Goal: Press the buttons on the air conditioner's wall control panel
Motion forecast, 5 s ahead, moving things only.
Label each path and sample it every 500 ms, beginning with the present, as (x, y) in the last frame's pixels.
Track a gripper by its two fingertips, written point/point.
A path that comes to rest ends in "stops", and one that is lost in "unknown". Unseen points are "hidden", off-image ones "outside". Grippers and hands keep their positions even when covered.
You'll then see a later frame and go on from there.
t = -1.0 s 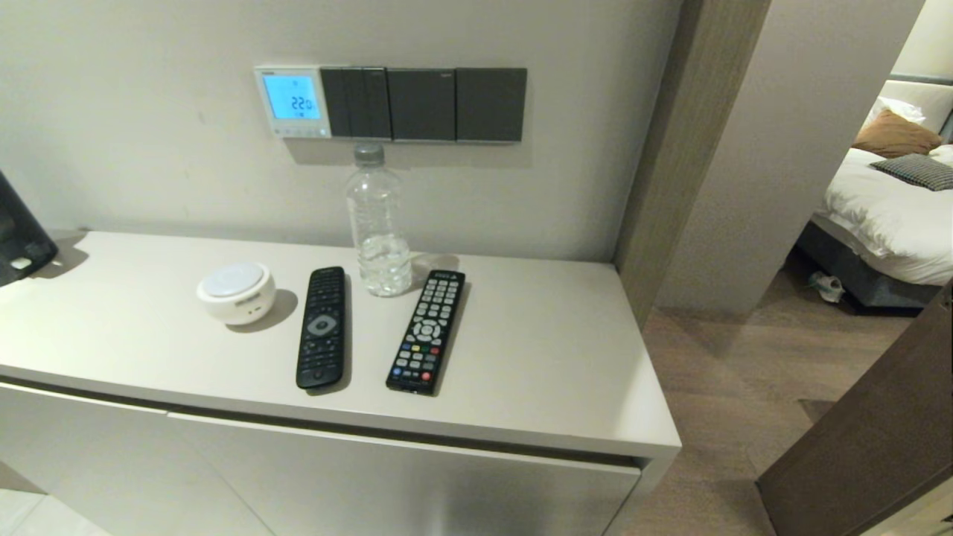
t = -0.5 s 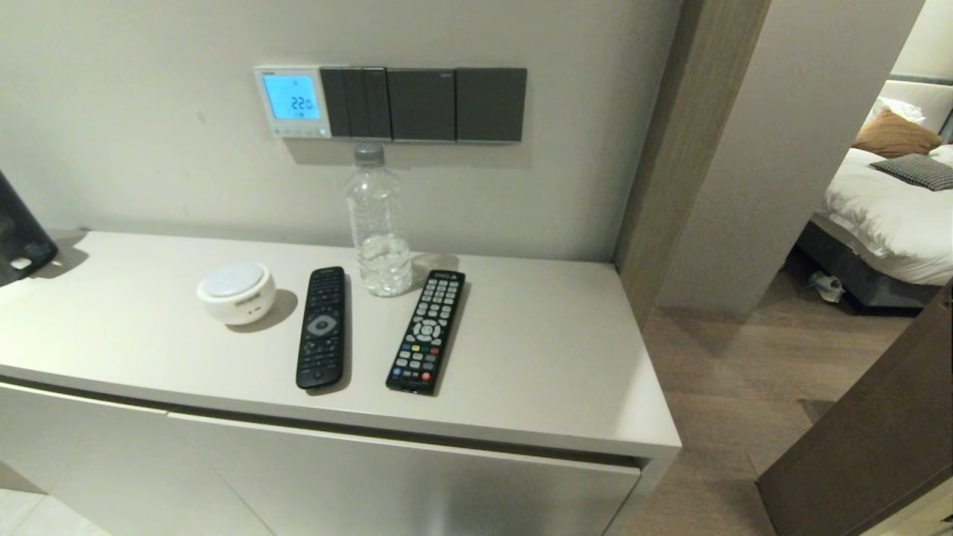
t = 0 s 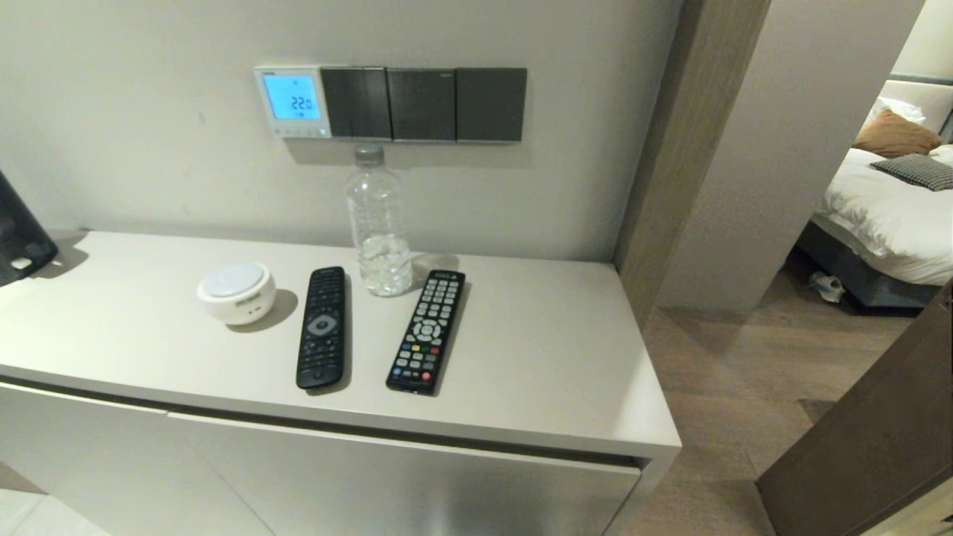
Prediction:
robot's left gripper: outside outside (51, 121)/(52, 120) (235, 110)/(236, 109) (302, 118)/(303, 117) (336, 144)/(337, 144) (317, 132)/(319, 132) (321, 141)/(323, 141) (313, 140)/(314, 139) stops

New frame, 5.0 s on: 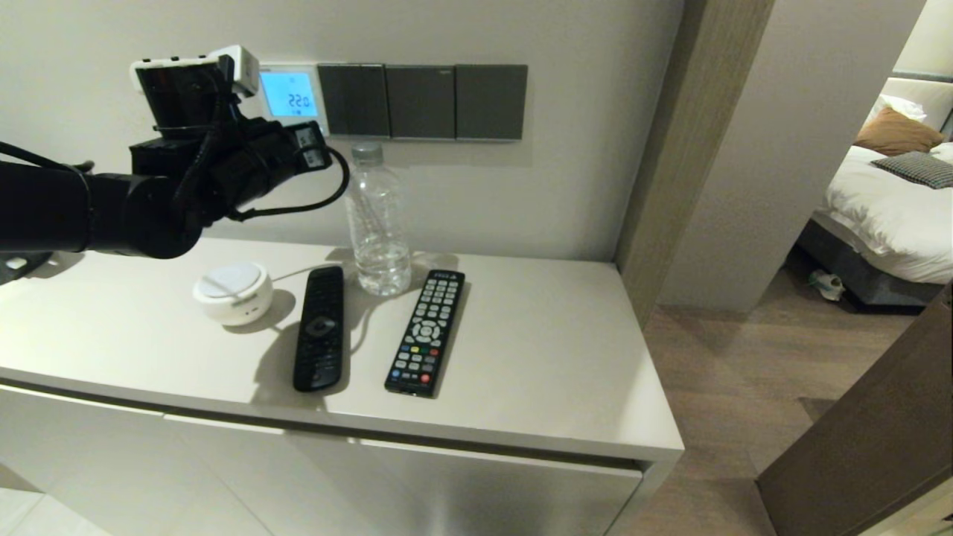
robot's left gripper: (315, 135)/(316, 134) (317, 133)/(319, 133) (319, 135)/(320, 135) (290, 109)/(292, 109) (216, 104)/(217, 104) (6, 211)/(8, 211) outside outside outside outside outside

